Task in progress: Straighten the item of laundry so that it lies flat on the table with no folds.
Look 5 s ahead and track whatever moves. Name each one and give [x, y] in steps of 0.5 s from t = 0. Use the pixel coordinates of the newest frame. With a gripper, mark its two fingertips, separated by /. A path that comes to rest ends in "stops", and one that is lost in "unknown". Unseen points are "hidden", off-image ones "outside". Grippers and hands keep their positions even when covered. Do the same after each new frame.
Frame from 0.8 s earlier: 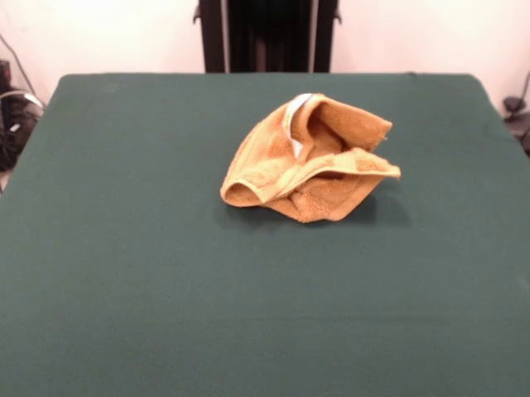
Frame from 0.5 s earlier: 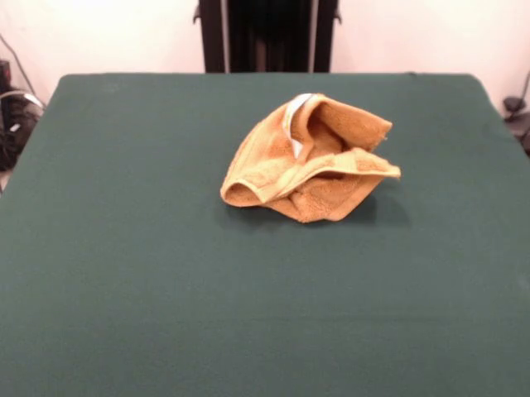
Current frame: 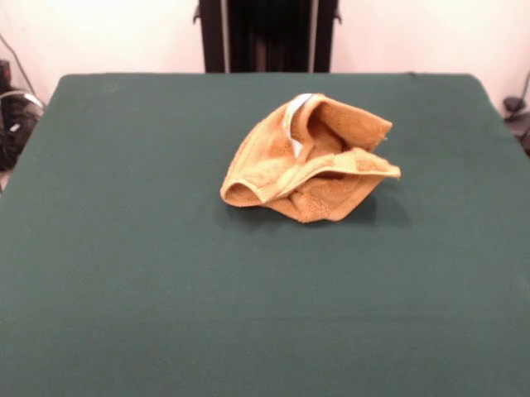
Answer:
gripper: outside outside [386, 45]/[356, 46] [377, 67]/[348, 68] [368, 69]/[338, 69] [367, 74]/[336, 73] [367, 83]/[334, 81] [374, 93]/[340, 90] [379, 101]/[344, 96] [367, 119]/[334, 113] [354, 127]/[322, 122]

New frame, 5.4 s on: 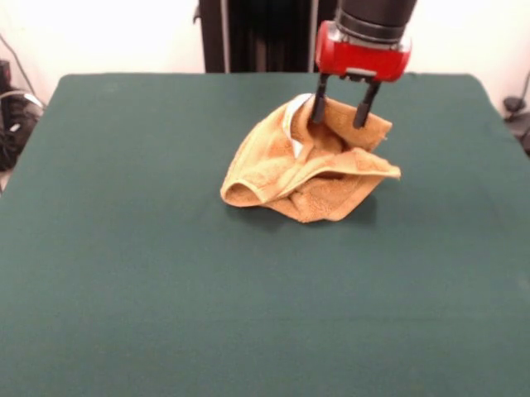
gripper: [356, 127]/[325, 122] [383, 113]/[350, 109] [405, 107]/[371, 105] [394, 117]/[363, 116] [387, 126]/[359, 126] [406, 128]/[379, 131] [425, 124]/[398, 127] [412, 127]/[386, 130] [402, 131]/[379, 135] [397, 135]/[376, 140] [395, 135]/[374, 140]

